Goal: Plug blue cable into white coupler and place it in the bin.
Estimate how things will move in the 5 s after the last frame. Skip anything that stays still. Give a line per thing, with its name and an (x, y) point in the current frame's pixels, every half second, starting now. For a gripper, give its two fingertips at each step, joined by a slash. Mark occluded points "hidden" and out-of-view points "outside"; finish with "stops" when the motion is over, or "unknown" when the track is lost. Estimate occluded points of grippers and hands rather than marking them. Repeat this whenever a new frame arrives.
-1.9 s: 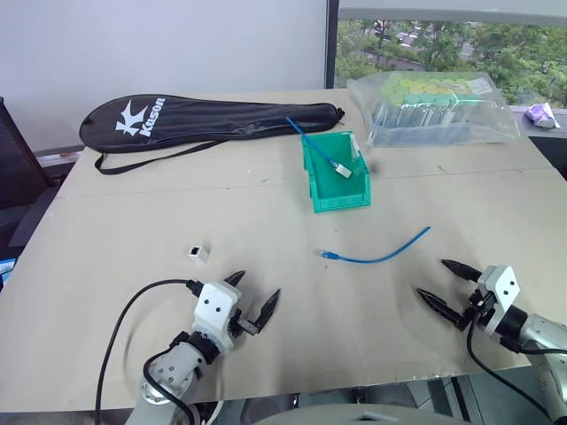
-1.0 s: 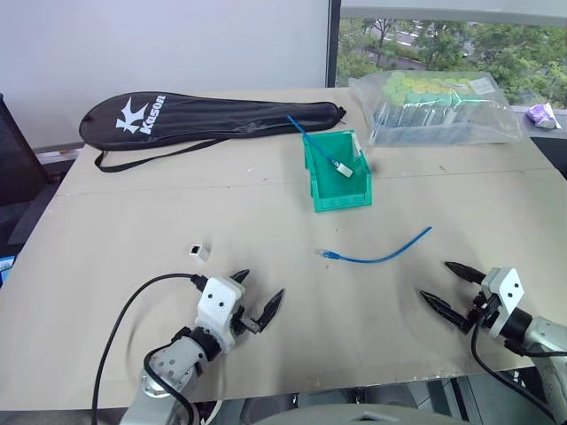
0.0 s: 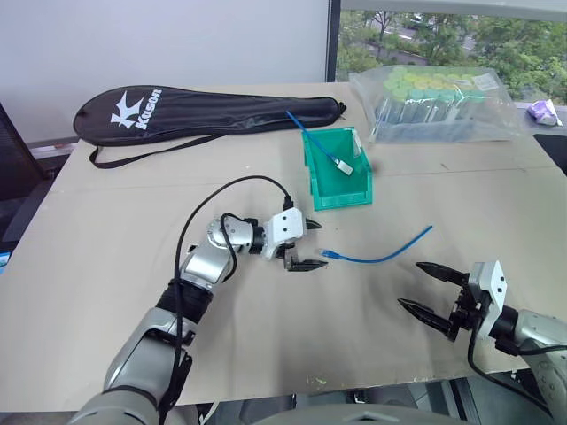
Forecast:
blue network cable: (378, 256) (379, 249) (393, 227) (389, 219) (395, 214) (434, 200) (431, 195) (415, 195) (406, 192) (385, 179) (381, 175)
white coupler: (198, 253) (198, 253) hidden hidden hidden hidden (198, 253) (198, 253) (230, 242) (321, 231) (341, 233)
left gripper: (322, 227)/(328, 263) (331, 253)/(331, 259) (353, 243)/(354, 246) (358, 236)/(358, 240) (362, 236)/(362, 240) (328, 207)/(345, 223) (196, 228)/(230, 232) (185, 254)/(213, 258) (226, 238)/(243, 240) (324, 225)/(333, 231) (342, 228)/(349, 235)
right gripper: (398, 298)/(415, 263) (391, 297)/(409, 266) (360, 275)/(376, 258) (359, 238)/(368, 232) (362, 230)/(367, 226) (393, 216)/(397, 212) (390, 212)/(394, 208) (372, 219)/(377, 213) (359, 221)/(365, 215) (340, 222)/(346, 215) (339, 224)/(346, 217)

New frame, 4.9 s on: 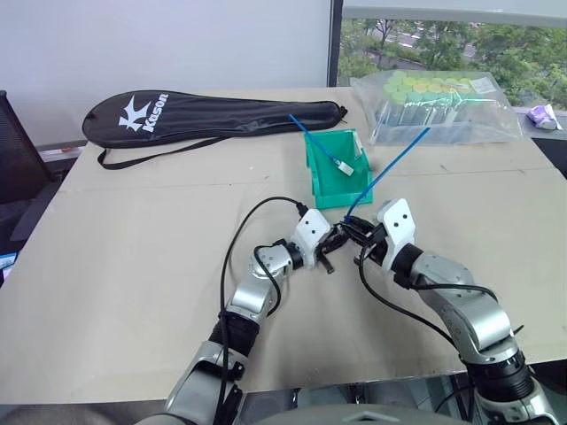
blue network cable: (382, 175) (379, 173) (377, 171) (375, 169) (373, 168) (369, 166) (371, 167) (372, 168) (373, 169) (370, 170) (366, 173)

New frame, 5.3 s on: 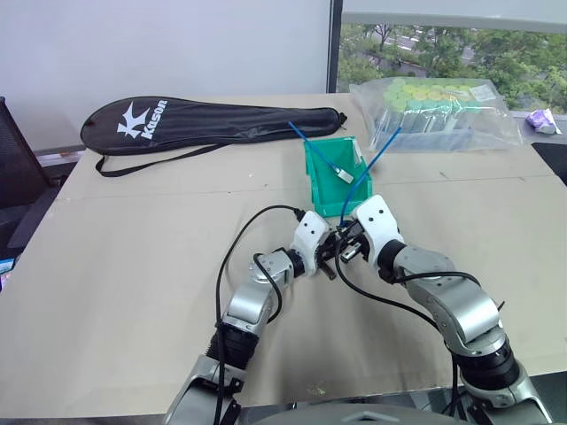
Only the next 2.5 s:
blue network cable: (363, 175) (360, 176) (377, 182) (384, 135) (374, 113) (355, 120)
white coupler: (338, 237) (338, 238) (340, 236) (338, 197) (343, 182) (346, 185)
left gripper: (339, 232)/(347, 240) (339, 233)/(347, 241) (330, 228)/(353, 253) (280, 214)/(307, 241) (270, 212)/(298, 237) (262, 230)/(292, 252)
right gripper: (337, 228)/(345, 221) (337, 228)/(345, 222) (346, 220)/(353, 215) (342, 182)/(349, 175) (362, 161)/(381, 145) (386, 206)/(413, 181)

